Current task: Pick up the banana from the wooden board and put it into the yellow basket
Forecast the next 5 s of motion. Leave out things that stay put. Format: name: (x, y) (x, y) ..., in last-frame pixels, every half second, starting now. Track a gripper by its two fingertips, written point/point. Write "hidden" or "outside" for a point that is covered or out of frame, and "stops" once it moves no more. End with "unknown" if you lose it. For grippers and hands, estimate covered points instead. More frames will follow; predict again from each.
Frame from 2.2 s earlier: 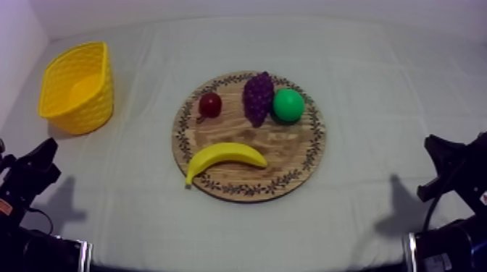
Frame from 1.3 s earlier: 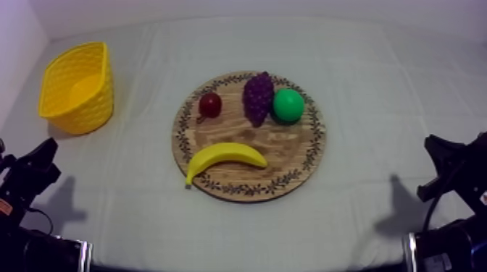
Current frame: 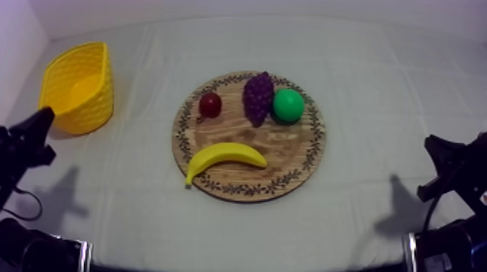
robot's left gripper: (54, 106)/(54, 106) outside outside (203, 69)/(203, 70) (173, 129)/(173, 130) (167, 135)/(178, 149) (167, 130)/(189, 158) (187, 136)/(207, 161) (203, 141)/(220, 164) (206, 146)/(223, 166) (207, 157)/(221, 170)

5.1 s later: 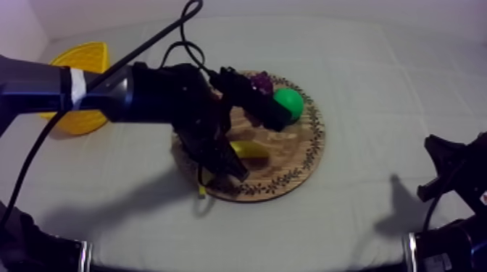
yellow banana: (228, 157) (174, 73) (123, 13) (90, 46) (79, 69) (83, 88) (85, 96) stops
robot's left gripper: (207, 156)/(221, 168) (187, 80)/(203, 90) (105, 12)/(121, 15) (64, 51)/(78, 50) (71, 86)/(84, 84) (74, 95)/(89, 92) (75, 89)/(91, 85) (64, 53)/(64, 52) (24, 84)/(24, 84) (36, 137)/(36, 137) (54, 148)/(54, 148)

